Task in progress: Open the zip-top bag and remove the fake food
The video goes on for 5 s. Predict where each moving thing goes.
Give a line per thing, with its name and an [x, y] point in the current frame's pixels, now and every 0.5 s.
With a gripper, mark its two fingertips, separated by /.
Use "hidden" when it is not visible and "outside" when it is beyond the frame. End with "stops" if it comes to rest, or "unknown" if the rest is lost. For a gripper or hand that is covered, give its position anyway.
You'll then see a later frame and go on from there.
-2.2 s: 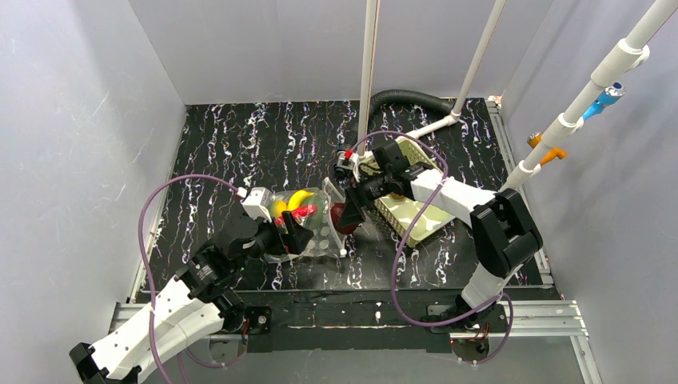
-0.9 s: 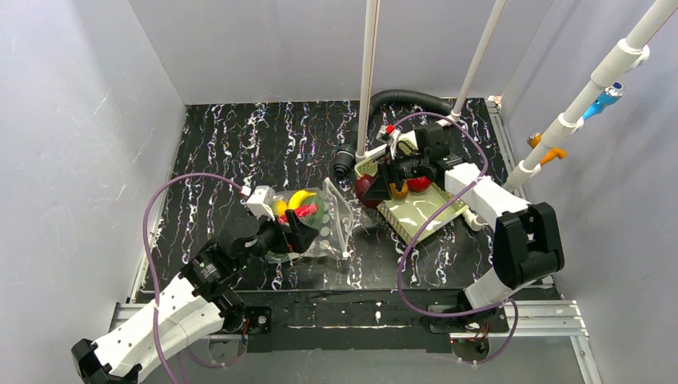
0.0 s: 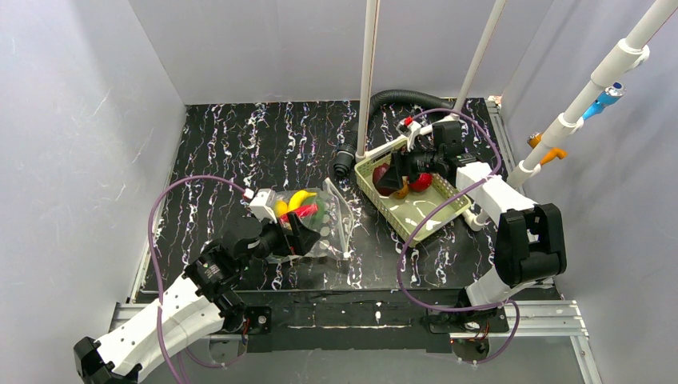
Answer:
robot's left gripper: [295, 230]/[319, 235] [295, 230]/[319, 235] [295, 231]/[319, 235] [295, 231]/[319, 235] [295, 231]/[320, 235] [295, 231]/[320, 235] [296, 230]/[320, 235] [293, 231]/[317, 236] [289, 230]/[314, 236] [285, 228]/[311, 233] [282, 221]/[308, 225]
robot's right gripper: [377, 182]/[389, 173] [384, 178]/[400, 170] [387, 181]/[403, 173] [386, 181]/[406, 173] [386, 181]/[406, 172] [386, 178]/[405, 167] [384, 177]/[402, 164] [383, 181]/[396, 165] [380, 186]/[391, 168] [376, 193]/[385, 174] [363, 208]/[369, 186]

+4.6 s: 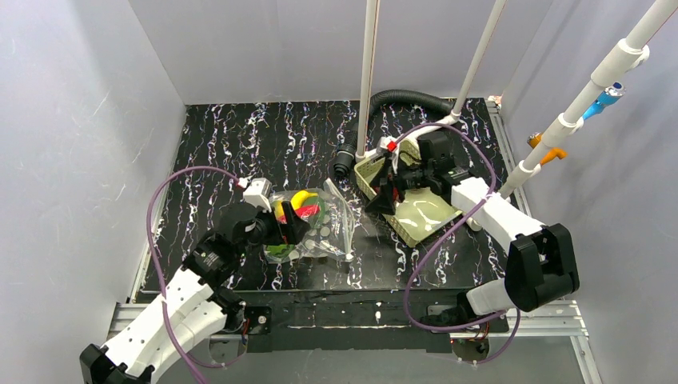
robot's left gripper: [282, 222]/[308, 225] [279, 210]/[301, 209] [275, 202]/[297, 205] [275, 204]/[297, 209] [276, 209]/[298, 213] [277, 209]/[298, 214] [283, 214]/[299, 217] [291, 215]/[302, 216] [291, 214]/[304, 216] [288, 195]/[302, 197] [295, 197]/[302, 197]
robot's right gripper: [364, 207]/[370, 185] [351, 219]/[359, 199] [355, 221]/[360, 196] [357, 231]/[352, 202] [347, 228]/[343, 203] [340, 224]/[338, 203] [338, 225]/[336, 206] [330, 229]/[328, 208] [327, 226]/[324, 204] [322, 221]/[322, 196] [316, 216]/[318, 192]

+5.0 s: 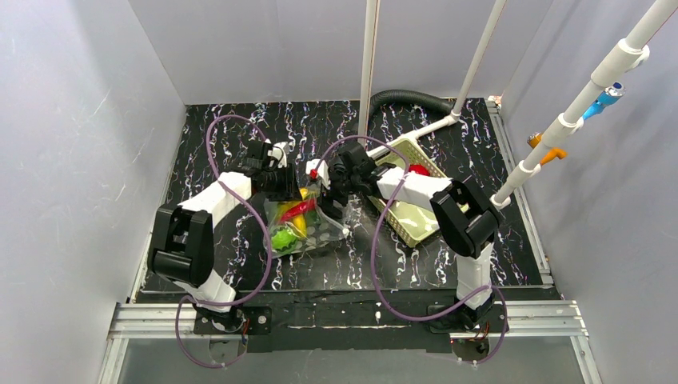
dark green fake pepper: [316, 212] [316, 209] [319, 209] [325, 214] [339, 222] [345, 226] [363, 212] [384, 196] [398, 192] [405, 190] [408, 192]
red fake chili: [299, 210] [296, 210] [297, 212] [301, 215] [302, 225] [308, 243] stops
robot's left gripper: [293, 198]/[301, 198] [297, 197]/[304, 197] [297, 197]/[305, 197] [287, 201]/[305, 202] [279, 201]/[300, 205] [268, 208]/[293, 215] stops
robot's right gripper: [319, 216]/[321, 192] [315, 218]/[319, 193] [314, 217]/[318, 194] [326, 229]/[327, 205] [339, 236]/[336, 211] [351, 238]/[345, 212] [369, 218]/[368, 190] [390, 208]/[394, 182] [403, 199]/[411, 175] [408, 198]/[418, 174] [410, 199]/[420, 176]

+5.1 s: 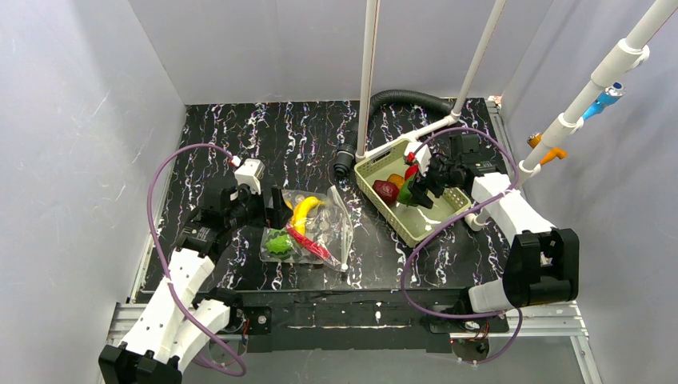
robot's left gripper: [265, 204]/[292, 212] [265, 204]/[291, 212] [265, 204]/[291, 212] [265, 204]/[291, 212] [265, 204]/[291, 212] [265, 204]/[291, 212] [265, 204]/[291, 212] [265, 204]/[291, 212] [266, 205]/[292, 212] [268, 210]/[294, 216] [274, 215]/[297, 220]
robot's right gripper: [410, 199]/[420, 176] [410, 203]/[419, 180] [410, 207]/[418, 185] [409, 208]/[419, 184] [408, 207]/[418, 182] [407, 205]/[417, 180] [405, 203]/[413, 176] [399, 205]/[405, 177] [390, 216]/[391, 187] [373, 240]/[369, 210] [359, 246]/[355, 220]

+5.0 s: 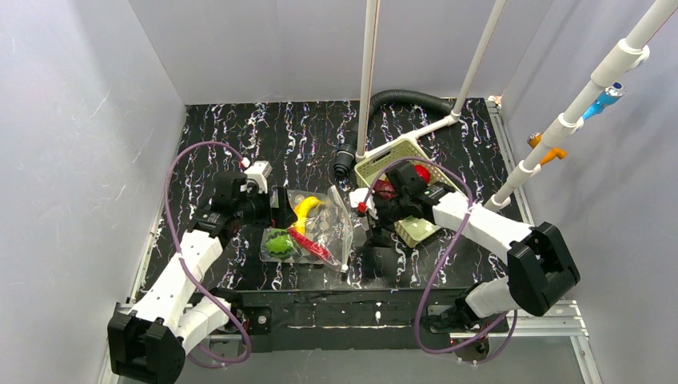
red fake chili: [308, 243] [308, 243] [311, 245] [311, 241] [311, 236] [311, 231] [310, 229] [309, 226] [309, 223] [309, 220] [322, 221]
robot's left gripper: [271, 213]/[296, 218] [279, 219]/[296, 222] [290, 232]/[297, 231] [300, 245]/[306, 244] [306, 244]/[309, 243] [307, 245]/[310, 244] [291, 228]/[298, 228] [293, 230]/[297, 230] [294, 229]/[298, 229] [281, 227]/[292, 227] [261, 213]/[288, 221]
robot's right gripper: [364, 246]/[360, 217] [353, 244]/[352, 228] [343, 238]/[344, 228] [339, 241]/[341, 232] [328, 243]/[330, 234] [323, 243]/[327, 229] [326, 243]/[328, 226] [323, 246]/[322, 225] [319, 234]/[319, 226] [330, 230]/[328, 220] [349, 233]/[348, 224]

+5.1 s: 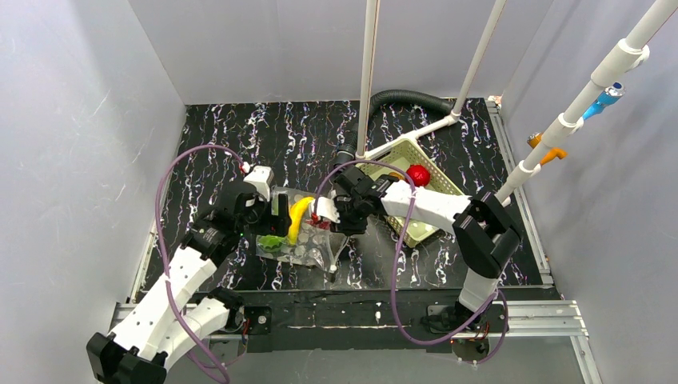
red fake chili: [325, 222] [340, 219] [354, 216] [374, 210] [391, 201] [407, 206] [422, 212] [428, 224] stops
robot's right gripper: [347, 234]/[346, 225] [362, 229]/[361, 219] [379, 227]/[379, 217] [397, 223]/[398, 212] [409, 210]/[412, 200] [418, 206]/[423, 198] [422, 212]/[430, 203] [420, 214]/[433, 199] [417, 210]/[429, 195] [414, 210]/[425, 194] [411, 211]/[421, 194]

